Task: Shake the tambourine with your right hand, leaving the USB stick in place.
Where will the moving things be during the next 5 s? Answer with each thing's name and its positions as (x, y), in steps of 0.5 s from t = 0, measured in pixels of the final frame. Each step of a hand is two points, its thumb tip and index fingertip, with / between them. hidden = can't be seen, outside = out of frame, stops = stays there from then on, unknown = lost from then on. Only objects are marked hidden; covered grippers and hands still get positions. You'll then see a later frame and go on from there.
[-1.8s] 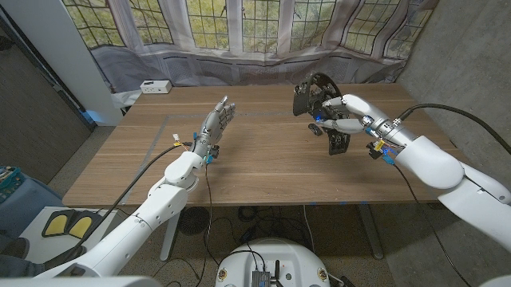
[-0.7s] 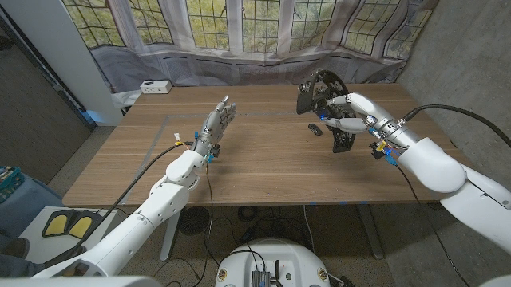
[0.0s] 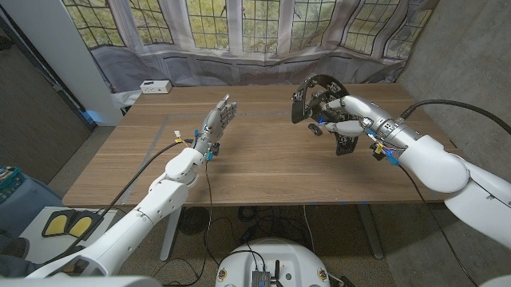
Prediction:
black tambourine: (324, 112) (319, 119) (317, 125) (315, 132) (313, 138) (312, 143) (311, 151) (311, 154) (311, 158) (311, 161) (311, 162)
right robot hand: (319, 124)/(323, 108) (315, 132)/(319, 114) (314, 140)/(315, 122) (314, 146)/(311, 130) (312, 153)/(307, 139) (311, 159)/(306, 145) (309, 166)/(303, 152) (309, 169)/(303, 155) (308, 173)/(302, 159) (308, 176)/(302, 161) (309, 177)/(303, 163)

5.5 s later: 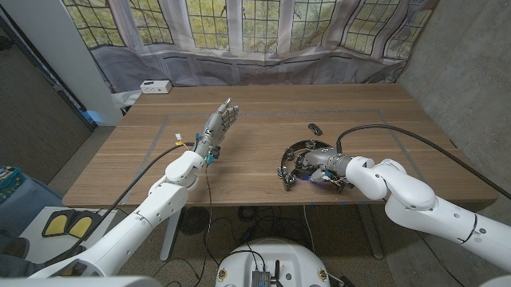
right robot hand: (310, 179)/(303, 164) (309, 179)/(303, 164) (308, 179)/(303, 164) (307, 179)/(303, 163) (307, 179)/(303, 163) (308, 182)/(303, 163) (308, 185)/(303, 163) (310, 183)/(304, 162) (308, 173)/(304, 152) (306, 163)/(303, 143) (305, 151)/(303, 130)

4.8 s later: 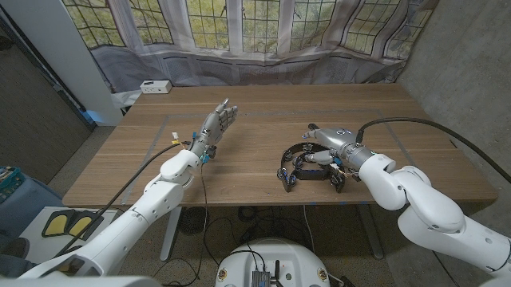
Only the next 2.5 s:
right robot hand: (305, 157)/(303, 137) (305, 143)/(307, 122) (308, 132)/(316, 111) (314, 120)/(323, 103) (320, 109)/(330, 97) (328, 103)/(336, 96)

